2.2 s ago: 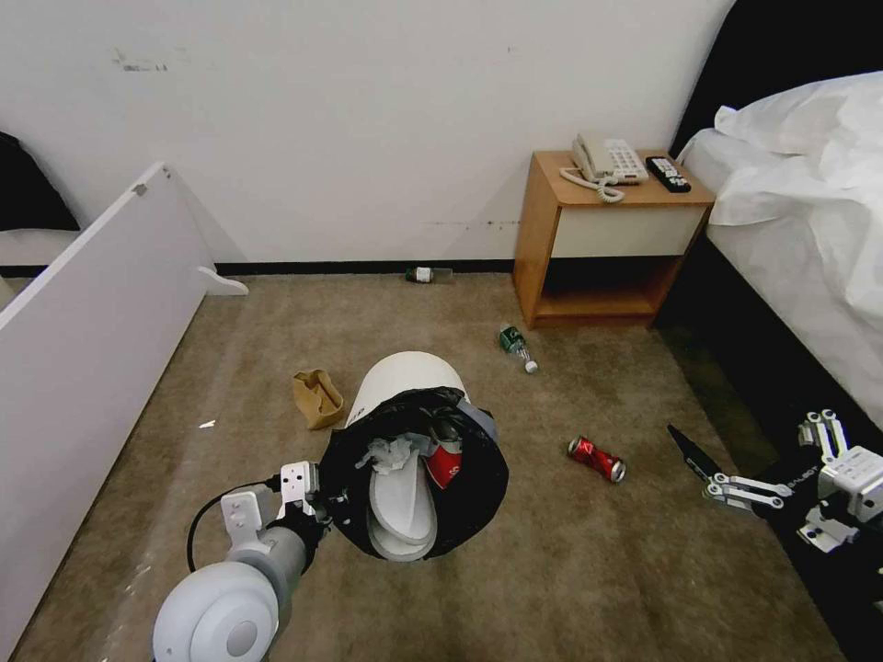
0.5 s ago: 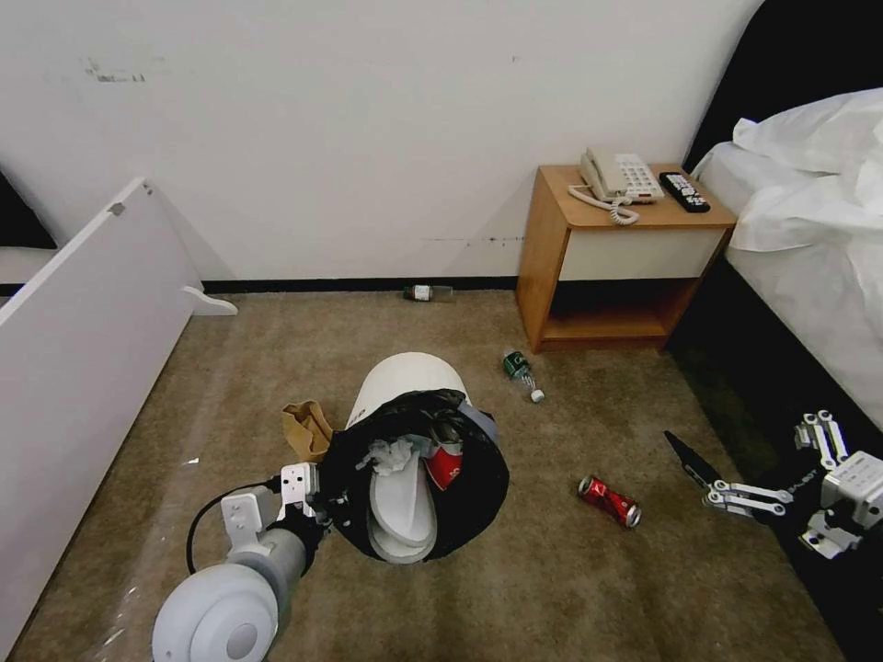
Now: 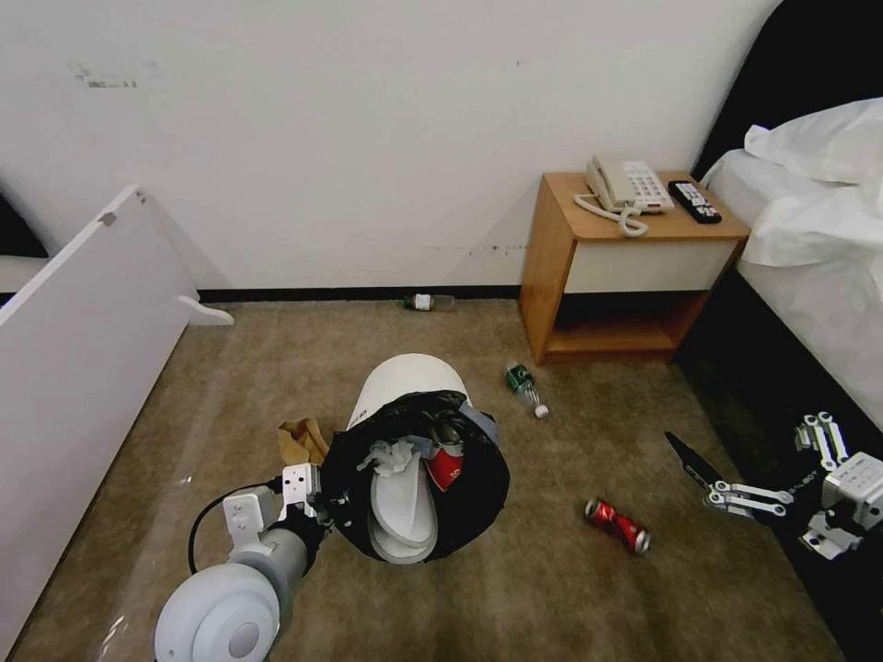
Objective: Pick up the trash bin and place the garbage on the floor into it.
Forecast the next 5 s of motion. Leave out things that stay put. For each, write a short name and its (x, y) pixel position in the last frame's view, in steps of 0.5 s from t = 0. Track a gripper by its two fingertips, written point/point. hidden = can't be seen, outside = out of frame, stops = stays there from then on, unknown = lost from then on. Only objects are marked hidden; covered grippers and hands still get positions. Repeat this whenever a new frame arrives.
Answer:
white trash bin with black liner: (415, 459) (415, 459) (413, 458) (407, 458) (399, 451) (392, 451) (388, 449) stops
red soda can: (617, 525) (639, 593) stops
robot's left gripper: (349, 483)/(349, 483) (349, 484)/(350, 484) (349, 484)/(349, 484) (343, 483)/(343, 483) (338, 479)/(339, 479) (332, 480)/(333, 480) (327, 478)/(327, 478) (323, 476)/(323, 476) stops
robot's right gripper: (748, 387)/(673, 439) (751, 386)/(676, 437) (739, 399)/(671, 453) (708, 412)/(659, 461) (661, 423)/(629, 465) (643, 462)/(620, 504) (655, 492)/(630, 528) (678, 521)/(652, 554) (688, 548)/(663, 582) (699, 542)/(674, 577) (673, 539)/(652, 576)

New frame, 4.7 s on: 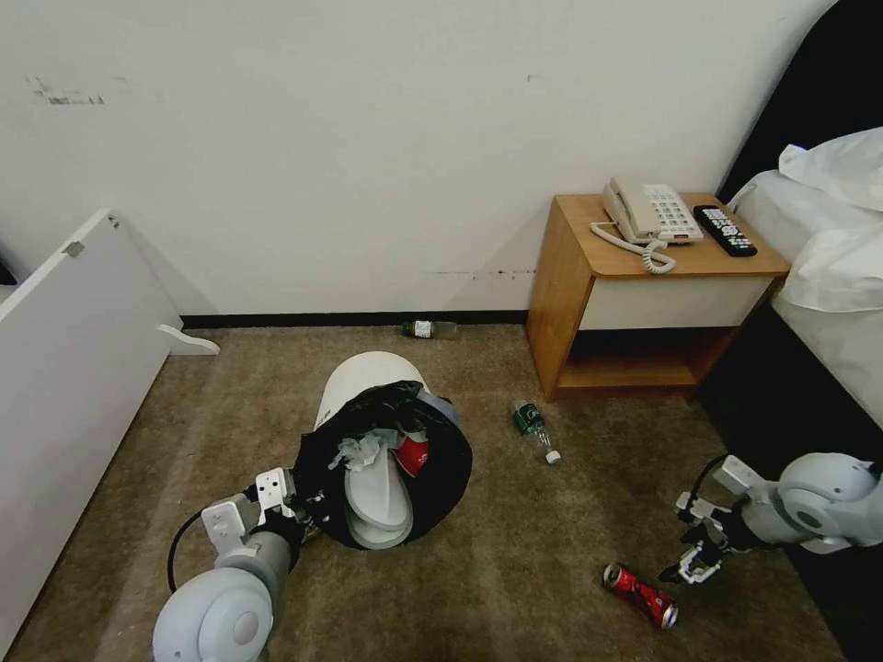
robot's right gripper: (688, 539)/(665, 575) (669, 540)/(648, 577) (657, 544)/(638, 583) (648, 548)/(630, 588) (633, 548)/(617, 589) (616, 557)/(600, 597) (608, 570)/(589, 610) (620, 565)/(600, 604) (632, 570)/(613, 610) (628, 580)/(610, 621) (621, 587)/(611, 608)

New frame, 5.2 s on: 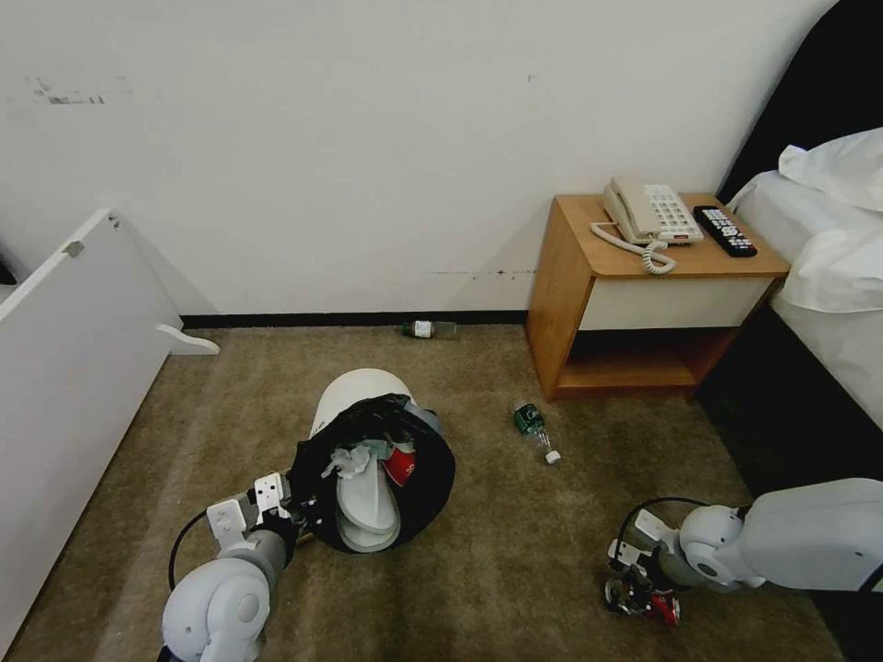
white trash bin with black liner: (371, 461) (371, 461) (370, 462) (372, 469) (366, 475) (365, 480) (387, 492) (410, 505) (446, 512) (468, 496) (466, 494)
red soda can: (642, 601) (635, 582) (629, 564) (619, 528) (609, 493) (591, 458) (555, 428) (513, 392) (465, 422) (450, 459) (455, 481)
robot's left gripper: (315, 491)/(315, 491) (318, 490)/(318, 490) (314, 490)/(315, 490) (314, 493)/(315, 493) (309, 500)/(309, 500) (308, 506)/(308, 506) (331, 516)/(332, 516) (355, 527)/(356, 527) (391, 528)/(391, 527) (411, 515)/(411, 515) (412, 513)/(412, 513)
robot's right gripper: (621, 589)/(613, 608) (612, 584)/(603, 602) (608, 550)/(598, 567) (600, 521)/(588, 538) (589, 475)/(575, 491) (573, 442)/(558, 458) (540, 413)/(524, 432) (496, 375)/(478, 397) (446, 406)/(432, 434) (425, 442)/(413, 474) (429, 467)/(419, 501)

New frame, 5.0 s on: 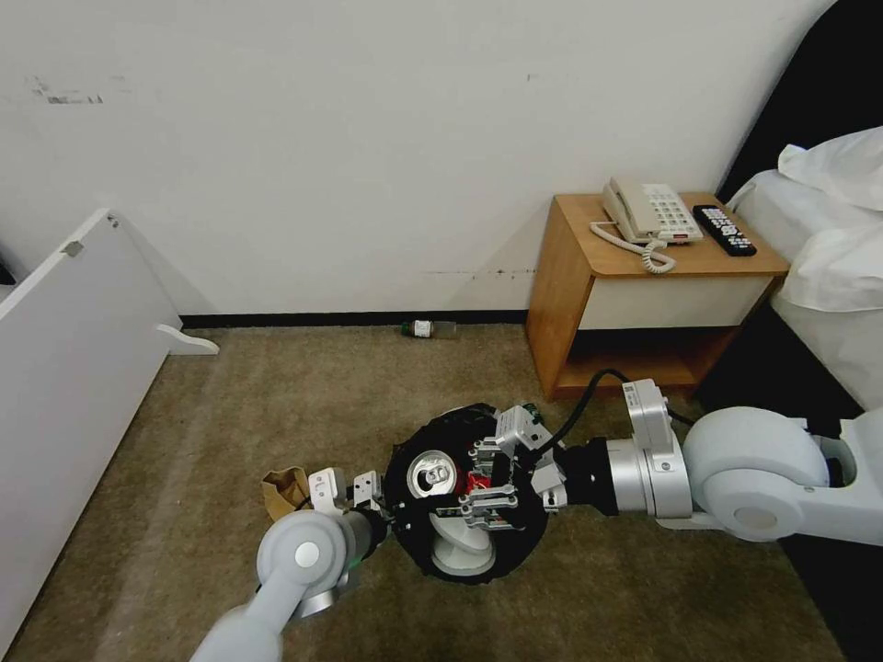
white trash bin with black liner: (466, 494) (464, 501) (467, 502) (469, 505) (466, 509) (455, 513) (429, 512) (404, 510) (390, 506) (387, 502) (385, 499)
red soda can: (455, 481) (455, 494) (497, 594) (523, 590) (520, 599) stops
robot's left gripper: (412, 513)/(412, 513) (409, 520)/(409, 520) (412, 522)/(412, 522) (413, 526)/(413, 526) (411, 529)/(411, 529) (404, 533)/(404, 533) (373, 538)/(373, 538) (351, 540)/(352, 540) (337, 540)/(337, 540) stops
robot's right gripper: (429, 467)/(419, 501) (443, 460)/(429, 504) (451, 452)/(435, 502) (455, 450)/(439, 501) (459, 446)/(442, 496) (465, 434)/(447, 484) (488, 417)/(463, 481) (511, 426)/(483, 484) (521, 465)/(496, 522) (540, 503)/(518, 556) (561, 524)/(538, 570)

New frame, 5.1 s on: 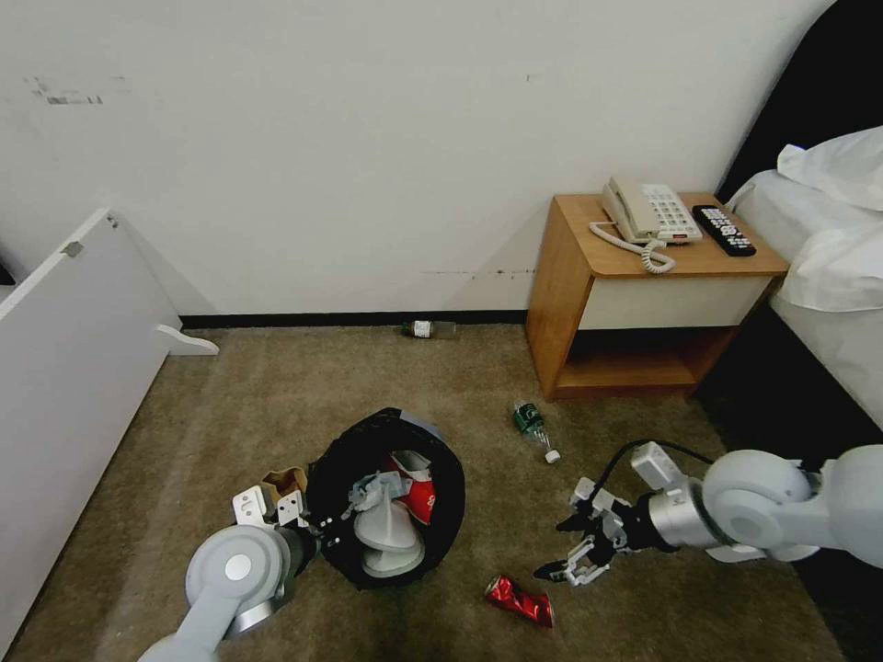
white trash bin with black liner: (385, 498) (383, 496) (382, 493) (376, 490) (369, 486) (363, 483) (364, 482) (363, 481) (361, 482) (358, 484) (354, 485)
robot's left gripper: (337, 534)/(337, 534) (334, 532)/(334, 532) (334, 530)/(334, 530) (323, 524)/(323, 524) (315, 518)/(315, 518) (313, 512)/(313, 512) (314, 511)/(314, 511) (316, 512)/(317, 512) (314, 513)/(314, 513) stops
robot's right gripper: (561, 530)/(538, 574) (569, 562)/(542, 601) (570, 550)/(542, 586) (567, 548)/(540, 585) (563, 561)/(540, 602) (559, 558)/(538, 601) (546, 550)/(526, 592) (528, 551)/(508, 595) (528, 566)/(508, 612) (521, 569)/(502, 615) (511, 576)/(492, 622)

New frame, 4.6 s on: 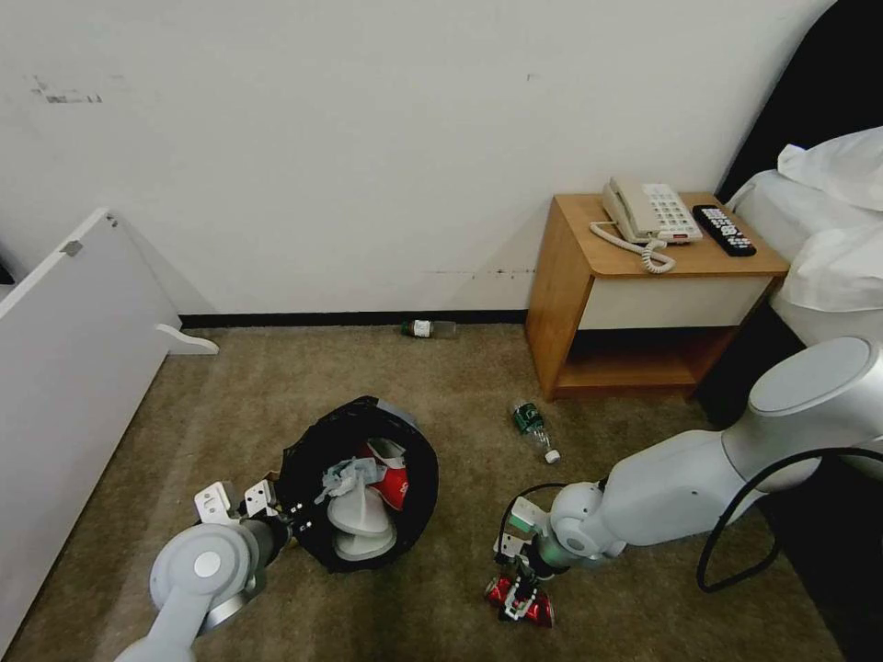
white trash bin with black liner: (357, 484) (353, 485) (352, 484) (353, 482) (353, 480) (353, 481) (351, 480) (347, 479) (351, 479) (356, 472) (362, 465)
red soda can: (519, 601) (518, 601) (515, 600) (512, 599) (509, 597) (504, 595) (489, 602) (487, 590) (487, 576) (482, 540) (477, 505)
robot's left gripper: (311, 516)/(311, 516) (307, 516)/(307, 516) (303, 518)/(303, 518) (302, 515)/(302, 515) (307, 512)/(307, 512) (307, 513)/(308, 513) (305, 514)/(305, 514) (303, 513)/(303, 513) (304, 509)/(304, 509) (306, 503)/(306, 503) (313, 491)/(314, 490)
robot's right gripper: (520, 571)/(500, 616) (509, 577)/(489, 623) (501, 580)/(484, 618) (498, 578)/(481, 614) (495, 574)/(481, 601) (488, 574)/(479, 591) (475, 578)/(465, 595) (473, 570)/(462, 588) (474, 559)/(462, 577) (463, 520)/(450, 537) (463, 478)/(449, 495)

